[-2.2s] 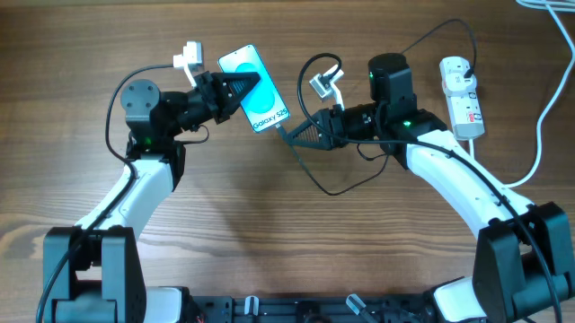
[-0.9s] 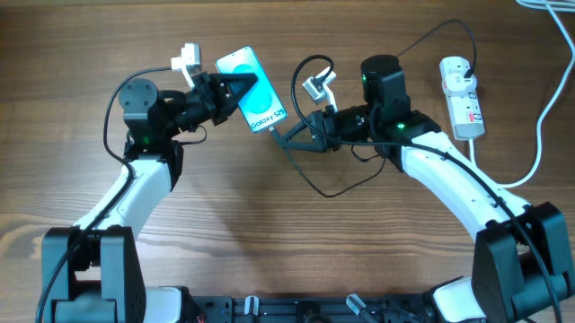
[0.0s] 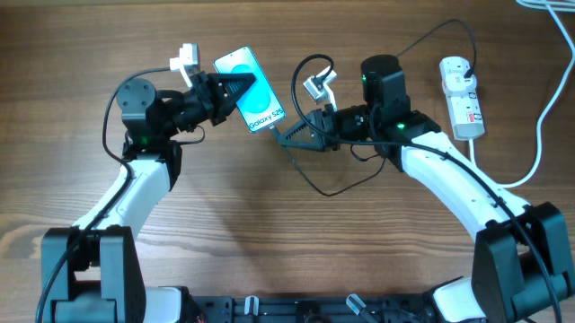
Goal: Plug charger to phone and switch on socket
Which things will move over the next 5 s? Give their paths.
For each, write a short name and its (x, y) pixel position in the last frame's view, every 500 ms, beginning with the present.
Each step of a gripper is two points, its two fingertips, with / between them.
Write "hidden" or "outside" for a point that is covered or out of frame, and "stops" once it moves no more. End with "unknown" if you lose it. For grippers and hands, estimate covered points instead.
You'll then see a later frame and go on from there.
turquoise Galaxy S25 phone: (249, 90) (249, 90) (250, 90) (251, 90) (248, 90) (247, 90) (248, 90) (249, 90) (254, 93) (260, 100) (267, 123)
black charging cable plug: (275, 134) (275, 134) (275, 134) (276, 133) (272, 133) (270, 133) (270, 134) (270, 135) (272, 140) (274, 149) (278, 169)
robot's left gripper: (253, 79)/(253, 79) (253, 79)/(253, 79) (253, 79)/(253, 79) (256, 80)/(256, 79) (255, 78)/(255, 78) (245, 78)/(245, 77) (253, 80)/(253, 80) (255, 81)/(255, 81) (261, 85)/(261, 85) (268, 89)/(268, 88) (247, 108)/(247, 108)
robot's right gripper: (280, 140)/(280, 140) (280, 140)/(280, 140) (280, 140)/(280, 140) (280, 140)/(280, 140) (278, 136)/(279, 136) (276, 140)/(278, 141) (272, 144)/(272, 144) (270, 145)/(270, 145) (271, 149)/(271, 149) (272, 153)/(272, 153) (276, 144)/(278, 145)

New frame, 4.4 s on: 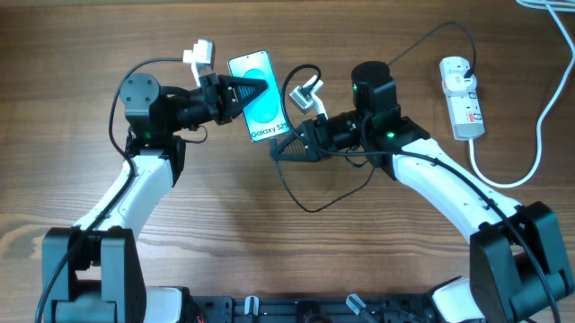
turquoise Galaxy S25 phone: (259, 96) (266, 118) (273, 141) (302, 153) (301, 145) (302, 140) stops
black charging cable plug: (273, 144) (277, 165) (282, 185) (304, 194) (300, 184) (299, 178) (302, 178) (303, 177) stops
robot's left gripper: (267, 88)/(267, 87) (272, 114)/(272, 114) (259, 126)/(259, 125) (309, 143)/(310, 143) (306, 137)/(306, 137) (309, 137)/(310, 137) (309, 136)/(311, 136) (310, 136)/(313, 135) (307, 136)/(311, 135) (304, 136)/(311, 133) (301, 136)/(307, 133)
robot's right gripper: (272, 153)/(272, 153) (276, 143)/(277, 144) (336, 106)/(340, 109) (394, 140)/(406, 142) (405, 157)/(417, 159) (404, 160)/(425, 165) (390, 163)/(422, 172) (385, 164)/(423, 174) stops

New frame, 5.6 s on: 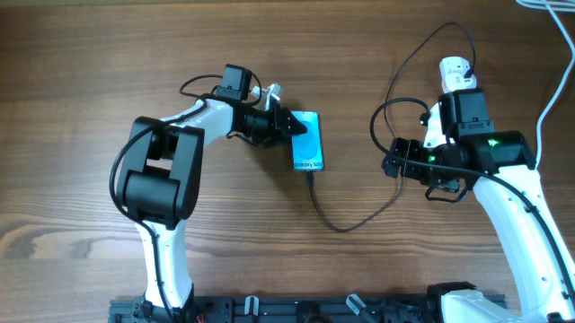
robot's left gripper: (297, 137)/(306, 131) (295, 130)/(304, 124) (214, 117)/(235, 113) (142, 229)/(175, 227) (121, 253)/(178, 245) (118, 249)/(175, 240) stops
robot's right gripper: (385, 164)/(423, 174) (383, 161)/(425, 173) (397, 147)/(409, 153) (425, 153)/(425, 153) (465, 149)/(465, 149) (481, 108)/(481, 108) (487, 94)/(487, 94) (480, 95)/(480, 95) (474, 93)/(475, 93) (476, 92)/(476, 92) (471, 94)/(471, 94)

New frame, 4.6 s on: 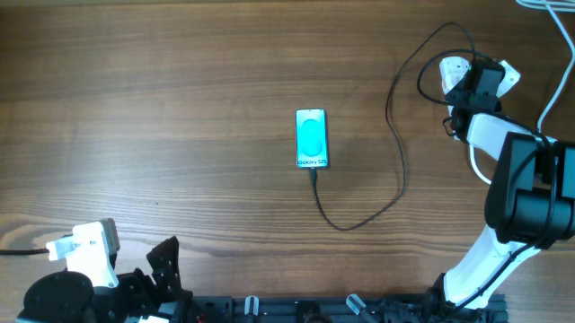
robot's left gripper: (117, 250)/(175, 240) (117, 250)/(175, 240) (103, 280)/(160, 275) (89, 309)/(144, 309) (41, 300)/(99, 298) (127, 173)/(188, 183) (175, 163)/(224, 174) (183, 175)/(229, 184) stops
robot's right gripper: (475, 91)/(476, 92) (466, 96)/(466, 96) (451, 110)/(451, 110) (429, 111)/(430, 111) (456, 104)/(456, 104) (465, 128)/(465, 128) (465, 133)/(465, 133) (471, 140)/(472, 140) (423, 167)/(464, 193) (419, 154)/(466, 169) (407, 148)/(455, 143)

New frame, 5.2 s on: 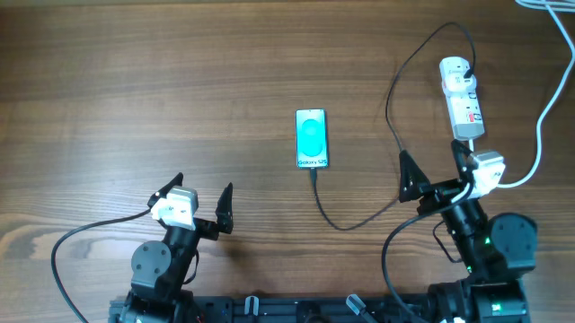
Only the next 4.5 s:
robot's right gripper: (403, 151)/(451, 141) (404, 166)/(453, 152) (406, 166)/(453, 162) stops

